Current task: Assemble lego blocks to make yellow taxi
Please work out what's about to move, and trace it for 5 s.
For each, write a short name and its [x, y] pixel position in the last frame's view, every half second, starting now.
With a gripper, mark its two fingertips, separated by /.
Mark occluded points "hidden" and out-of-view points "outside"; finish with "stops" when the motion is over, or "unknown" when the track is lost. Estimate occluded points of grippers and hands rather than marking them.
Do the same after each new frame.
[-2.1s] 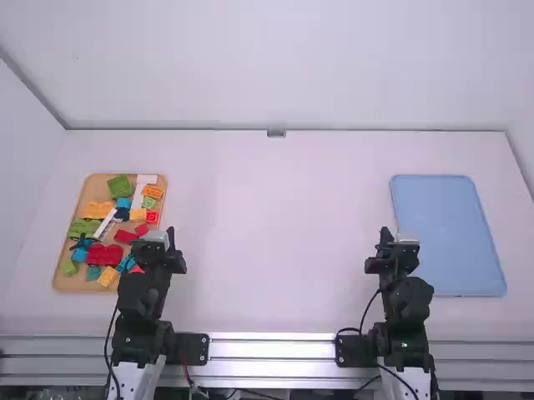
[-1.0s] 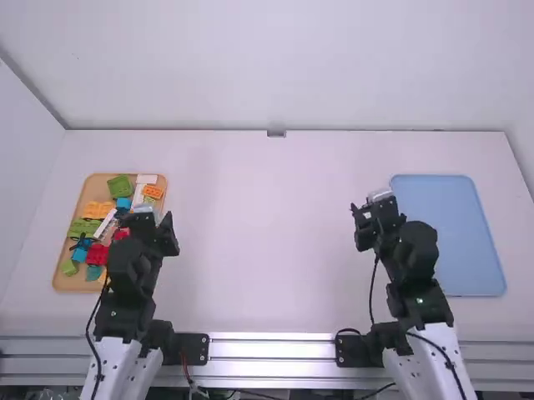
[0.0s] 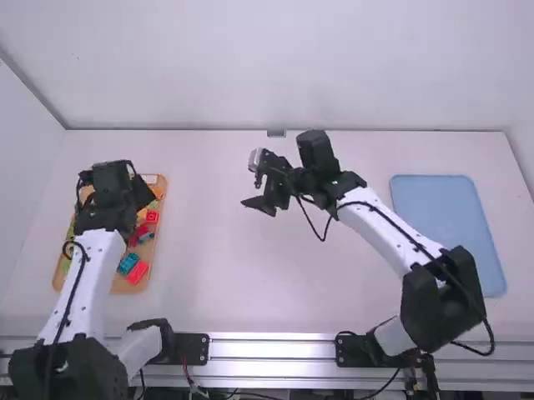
robot's left gripper: [108, 207]/[138, 188] [80, 231]/[106, 202] [85, 223]/[114, 196] [82, 213]/[112, 187] [76, 196]/[108, 174] [90, 204]/[118, 183] [91, 219]/[104, 191] [95, 220]/[104, 196] [99, 224]/[109, 202] [102, 225]/[112, 206] [101, 219]/[111, 206]
robot's right gripper: [242, 202]/[249, 170] [220, 208]/[221, 175] [220, 187]/[226, 154] [227, 182]/[237, 151] [228, 184]/[238, 152] [230, 187]/[239, 156] [234, 185]/[244, 154] stops

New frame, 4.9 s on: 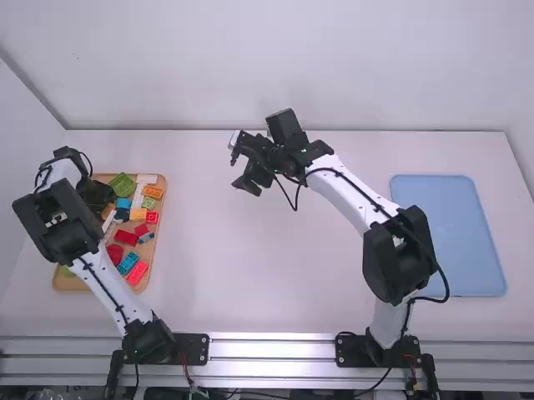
yellow lego car base: [98, 212] [101, 212] [93, 193] [172, 197] [251, 201] [267, 228] [271, 246] stops
robot's left gripper: [102, 219]/[111, 206] [99, 223]/[113, 210] [86, 197]/[102, 184] [176, 189]/[192, 192] [237, 202]/[249, 215] [257, 223]/[263, 239] [264, 237]/[264, 254] [263, 233]/[261, 264] [242, 188]/[252, 221] [139, 189]/[169, 177] [102, 248]/[112, 213]
robot's right gripper: [234, 183]/[245, 152] [234, 184]/[245, 153] [234, 185]/[245, 154] [249, 179]/[262, 150] [283, 187]/[292, 158] [293, 178]/[310, 146] [291, 185]/[309, 156] [287, 187]/[304, 157] [282, 188]/[297, 155] [254, 195]/[264, 159] [242, 194]/[253, 160]

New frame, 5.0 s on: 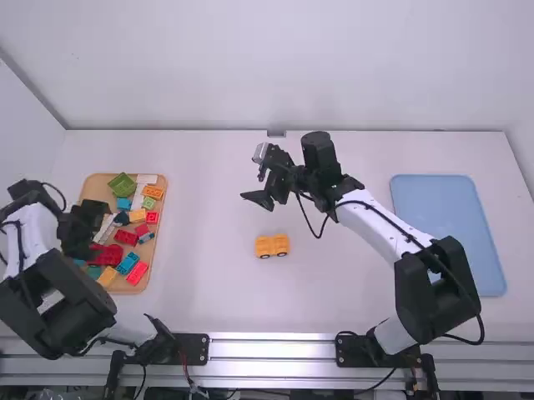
robot's left gripper: [102, 248]/[112, 213] [109, 270]/[88, 245] [120, 275]/[95, 262] [119, 277]/[97, 265] [118, 281]/[92, 265] [121, 286]/[99, 272] [118, 283]/[103, 273] [122, 280]/[106, 270] [120, 278]/[111, 273] [119, 278]/[111, 273] [107, 266]/[102, 257]

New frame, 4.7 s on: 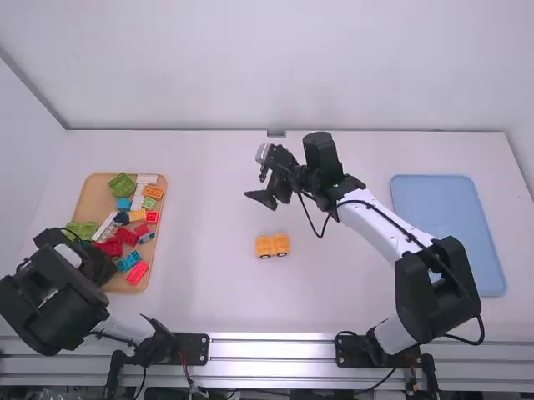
yellow lego brick: hidden hidden [161, 185] [251, 182] [272, 185] [275, 189] [277, 188] [292, 186] [310, 206] [313, 227] [317, 232]
robot's left gripper: [113, 272]/[107, 265] [95, 248]/[93, 238] [175, 180]/[183, 181] [265, 176]/[271, 185] [281, 190]/[283, 200] [283, 194]/[284, 204] [282, 191]/[284, 201] [278, 179]/[286, 210] [247, 172]/[271, 190] [225, 164]/[253, 177] [225, 165]/[253, 178]
robot's right gripper: [246, 193]/[257, 159] [249, 189]/[261, 156] [252, 187]/[261, 154] [283, 194]/[279, 162] [278, 204]/[273, 171] [273, 200]/[270, 178] [270, 194]/[269, 187] [278, 175]/[281, 168] [300, 190]/[308, 186] [306, 226]/[314, 226] [315, 228]/[322, 233]

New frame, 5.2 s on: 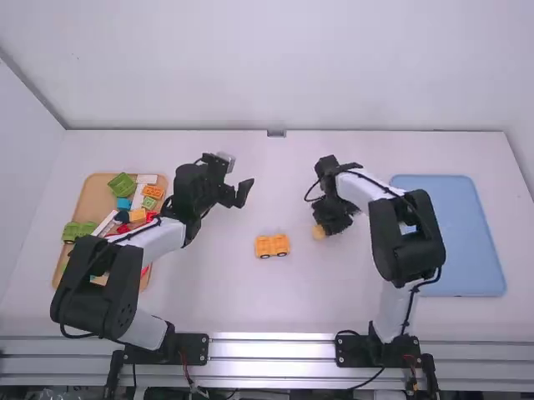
yellow lego brick: [320, 232] [319, 233] [313, 235] [311, 237] [312, 239] stops
robot's left gripper: [225, 167]/[253, 180] [224, 167]/[252, 180] [224, 168]/[252, 181] [224, 169]/[252, 182] [224, 169]/[252, 183] [224, 170]/[252, 183] [222, 175]/[250, 187] [243, 203]/[258, 229] [263, 219]/[262, 255] stops
robot's right gripper: [321, 226]/[327, 233] [324, 230]/[327, 237] [316, 228]/[319, 236] [315, 232]/[318, 239] [307, 223]/[319, 247] [316, 232]/[328, 252] [340, 172]/[373, 181] [318, 199]/[337, 176] [309, 241]/[310, 210] [312, 251]/[309, 223] [314, 247]/[312, 231]

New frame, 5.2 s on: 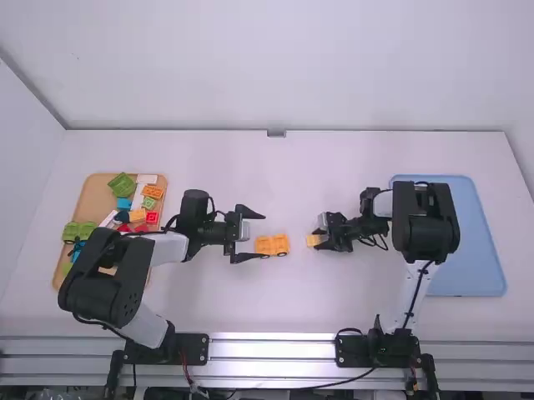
yellow lego car base: [272, 246] [272, 246] [272, 246] [272, 246] [273, 241] [274, 238] [274, 240] [274, 234] [273, 237] stops
yellow lego brick: [314, 241] [314, 241] [306, 237] [298, 239] [292, 236] [286, 233] [283, 232] stops
robot's left gripper: [266, 218]/[266, 254] [266, 227]/[265, 261] [271, 232]/[271, 264] [273, 230]/[274, 258] [274, 233]/[275, 250] [276, 228]/[276, 245] [275, 231]/[275, 248] [274, 225]/[276, 242] [274, 229]/[275, 246] stops
robot's right gripper: [314, 246]/[313, 234] [314, 244]/[313, 235] [306, 241]/[304, 232] [299, 243]/[297, 234] [293, 238]/[291, 228] [285, 238]/[284, 229] [284, 237]/[283, 228] [284, 236]/[284, 227] [284, 236]/[283, 227] [283, 238]/[282, 226] [287, 241]/[286, 225]

